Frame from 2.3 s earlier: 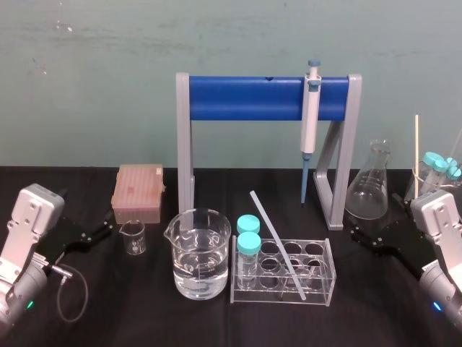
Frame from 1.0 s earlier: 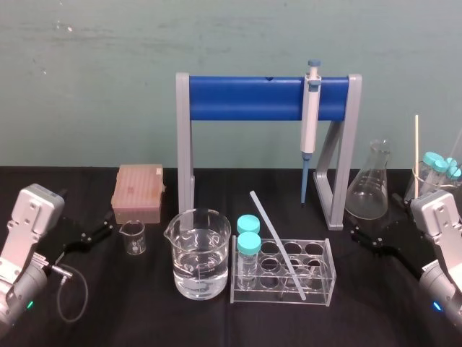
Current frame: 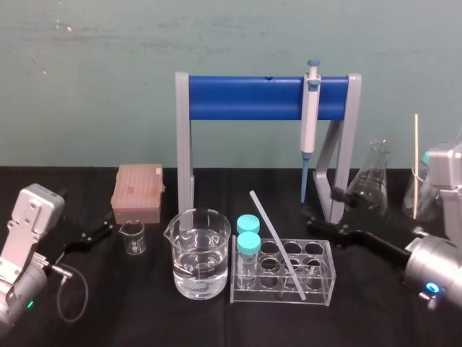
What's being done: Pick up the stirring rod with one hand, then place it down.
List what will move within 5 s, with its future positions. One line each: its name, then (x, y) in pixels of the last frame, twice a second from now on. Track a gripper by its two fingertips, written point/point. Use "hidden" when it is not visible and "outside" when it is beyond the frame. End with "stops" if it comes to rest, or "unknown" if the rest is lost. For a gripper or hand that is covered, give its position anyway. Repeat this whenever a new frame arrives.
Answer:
translucent white stirring rod: (278, 245) (278, 245) (278, 245) (278, 245) (278, 245) (278, 244) (284, 233) (309, 190) (336, 147) (344, 145) (350, 144)
robot's right gripper: (298, 210)/(329, 192) (251, 223)/(279, 198) (236, 221)/(263, 196) (235, 221)/(263, 197) (240, 216)/(258, 201) (249, 211)/(253, 207) (257, 197)/(260, 195) (294, 149)/(298, 146) (341, 94)/(345, 92) (345, 96)/(349, 95) (345, 98)/(348, 96)

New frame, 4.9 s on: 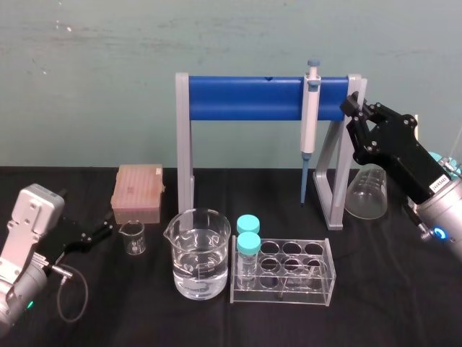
translucent white stirring rod: (350, 143) (348, 146) (345, 148) (344, 150) (342, 151) (324, 172) (304, 197) (290, 215) (284, 226) (283, 235) (283, 240)
robot's right gripper: (345, 98)/(349, 96) (341, 101)/(345, 99) (337, 104)/(341, 102) (335, 105)/(338, 103) (334, 106)/(337, 104) (318, 125)/(321, 122) (284, 172)/(287, 169) (273, 174)/(276, 172) (267, 188)/(269, 186) (263, 200)/(266, 198) (263, 203)/(266, 200)

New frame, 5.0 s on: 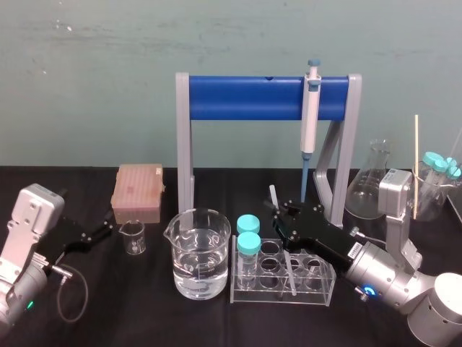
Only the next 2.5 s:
robot's right gripper: (263, 203)/(266, 200) (257, 204)/(268, 194) (254, 207)/(277, 186) (342, 200)/(381, 188) (358, 214)/(398, 205) (357, 213)/(397, 203)

